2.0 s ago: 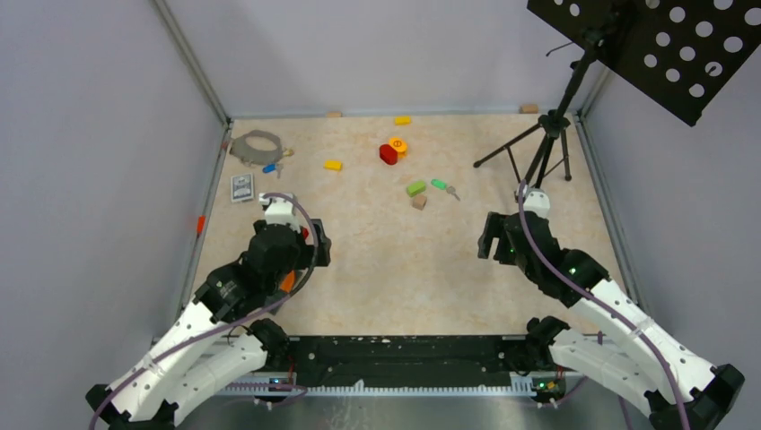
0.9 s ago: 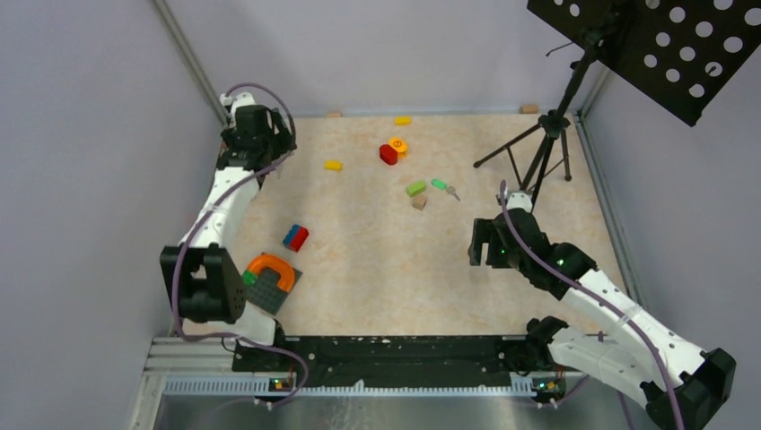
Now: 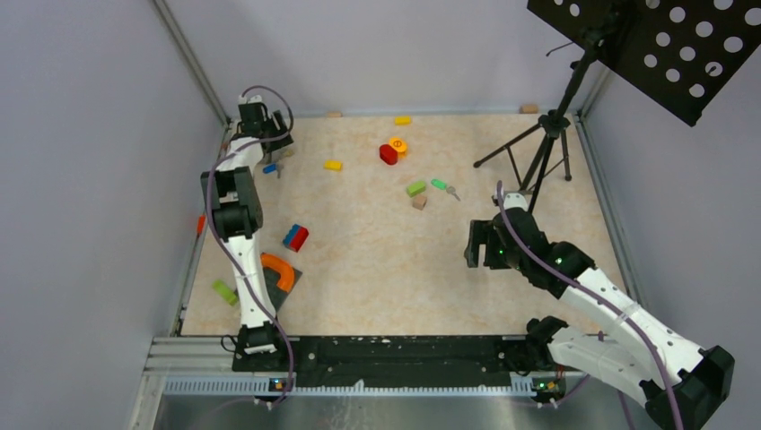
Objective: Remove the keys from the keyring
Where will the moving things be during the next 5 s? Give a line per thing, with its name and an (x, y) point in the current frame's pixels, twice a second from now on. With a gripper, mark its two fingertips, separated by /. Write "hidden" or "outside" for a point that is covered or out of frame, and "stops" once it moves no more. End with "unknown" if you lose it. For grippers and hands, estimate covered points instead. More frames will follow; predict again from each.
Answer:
large metal keyring with tagged keys: (257, 148) (259, 154) (266, 161) (274, 166) (277, 169) (277, 169) (277, 169) (288, 178) (315, 200) (341, 222) (373, 254)
robot's left gripper: (269, 147)/(289, 139) (274, 153)/(287, 149) (288, 156)/(290, 156) (296, 171)/(296, 171) (312, 197)/(318, 197) (272, 162)/(288, 159) (279, 175)/(293, 174) (290, 174)/(291, 174) (301, 179)/(301, 179) (354, 210)/(354, 210) (397, 272)/(397, 272)
robot's right gripper: (467, 252)/(495, 251) (466, 251)/(494, 250) (466, 251)/(494, 250) (465, 250)/(493, 249) (465, 249)/(493, 248) (465, 250)/(493, 249) (464, 251)/(492, 250) (464, 252)/(491, 250) (463, 252)/(491, 250) (468, 250)/(495, 249) (474, 239)/(500, 241)

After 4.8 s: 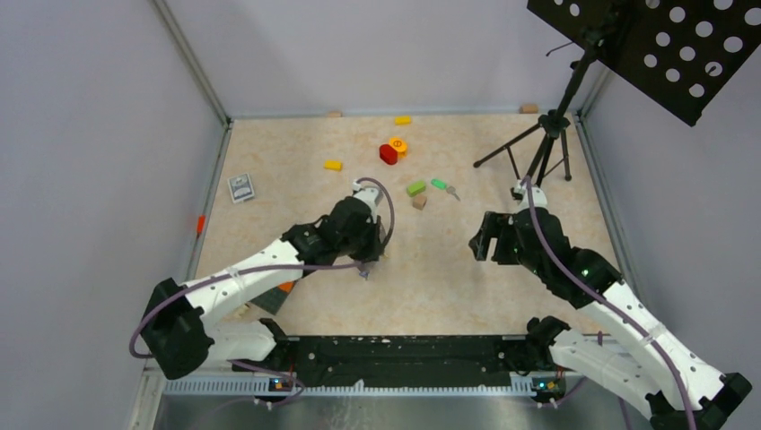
large metal keyring with tagged keys: (361, 240) (390, 274) (409, 292) stops
robot's left gripper: (382, 249)/(382, 249) (413, 294)/(413, 294) (431, 288)/(451, 300) (370, 244)/(399, 250) (356, 276)/(381, 282) (360, 287)/(379, 291) (361, 299)/(377, 303) (364, 298)/(378, 302) (369, 299)/(383, 303) stops
robot's right gripper: (472, 241)/(498, 242) (479, 237)/(505, 240) (486, 236)/(512, 241) (472, 237)/(497, 241) (437, 281)/(458, 279) (440, 295)/(454, 296) (436, 300)/(451, 301) (437, 319)/(448, 319) (429, 326)/(441, 327) (426, 326)/(437, 327) (432, 326)/(432, 326)

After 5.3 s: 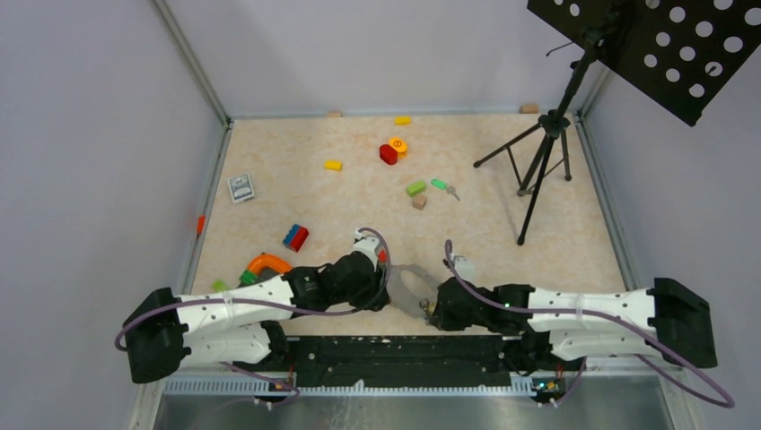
robot's left gripper: (376, 295)/(389, 299) (395, 286)/(409, 295) (396, 276)/(410, 290) (409, 282)/(420, 291) (414, 289)/(419, 292) (408, 285)/(412, 289) (409, 298)/(412, 304) (404, 306)/(408, 314) (399, 303)/(406, 315) (401, 294)/(410, 309) (407, 296)/(413, 305)
robot's right gripper: (431, 320)/(431, 320) (424, 310)/(424, 310) (423, 305)/(423, 305) (419, 301)/(419, 301) (417, 301)/(417, 301) (420, 296)/(420, 296) (420, 291)/(420, 291) (414, 287)/(414, 287) stops

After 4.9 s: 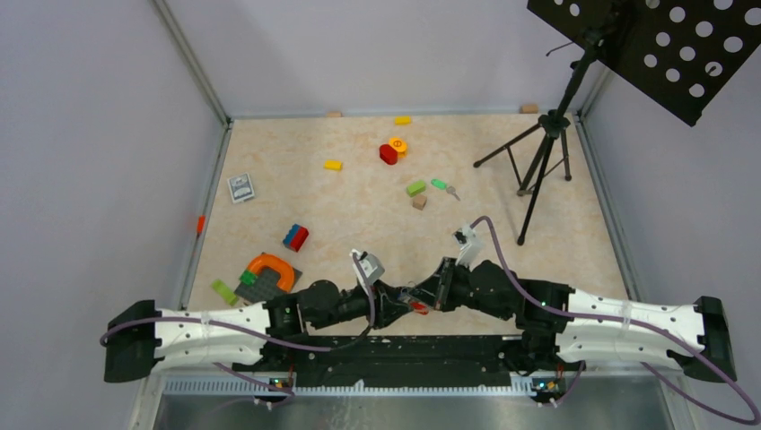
large metal keyring with tagged keys: (411, 298) (410, 295) (410, 295) (402, 303) (408, 308) (400, 316) (394, 320) (395, 321) (395, 322) (392, 324) (388, 325)
robot's left gripper: (407, 296)/(413, 306) (407, 291)/(411, 295) (413, 296)/(413, 296) (398, 292)/(398, 293) (408, 292)/(408, 292) (394, 312)/(394, 312) (384, 318)/(384, 318) (383, 315)/(383, 315) (389, 311)/(389, 311) (391, 304)/(391, 304) (380, 300)/(380, 300)
robot's right gripper: (409, 290)/(409, 290) (409, 290)/(409, 290) (412, 289)/(412, 289) (441, 279)/(451, 276) (436, 275)/(447, 270) (423, 289)/(431, 280) (415, 305)/(418, 293) (415, 319)/(415, 308) stops

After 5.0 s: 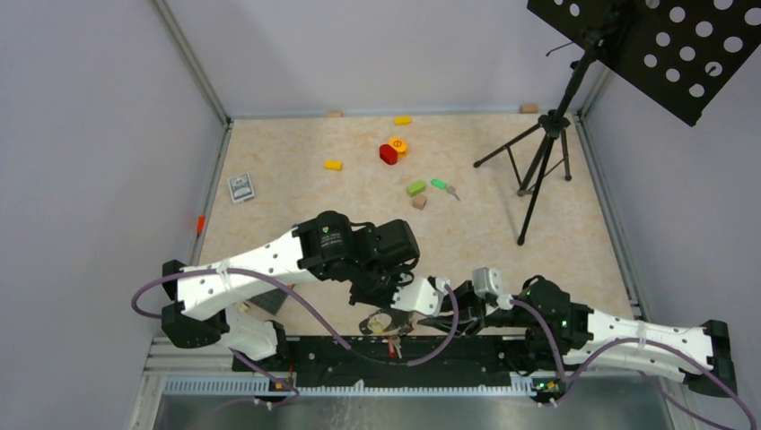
robot's right gripper: (417, 319)/(417, 311) (410, 318)/(410, 308) (401, 311)/(402, 299) (402, 309)/(404, 297) (393, 304)/(396, 293) (389, 301)/(391, 294) (385, 303)/(386, 297) (385, 302)/(387, 296) (387, 299)/(388, 293) (386, 294)/(387, 291) (386, 293)/(386, 293)

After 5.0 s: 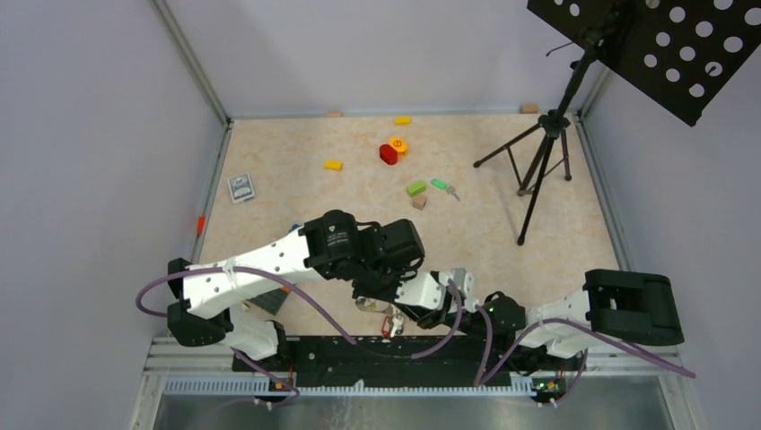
large metal keyring with tagged keys: (383, 311) (382, 312) (387, 314) (398, 313) (396, 317) (398, 313) (401, 308) (389, 304) (381, 305) (389, 309) (397, 314)
robot's left gripper: (379, 289)/(379, 289) (378, 285)/(378, 285) (376, 282)/(376, 282) (380, 282)/(380, 282) (381, 281)/(381, 281) (384, 279)/(384, 279) (384, 273)/(384, 273) (379, 267)/(379, 267) (381, 270)/(381, 270) stops
robot's right gripper: (386, 293)/(386, 293) (388, 294)/(388, 294) (398, 293)/(398, 293) (407, 288)/(407, 288) (404, 294)/(404, 294) (390, 309)/(390, 309) (391, 313)/(391, 312) (421, 278)/(427, 270) (422, 256)/(431, 249) (407, 269)/(414, 258) (402, 291)/(405, 280)

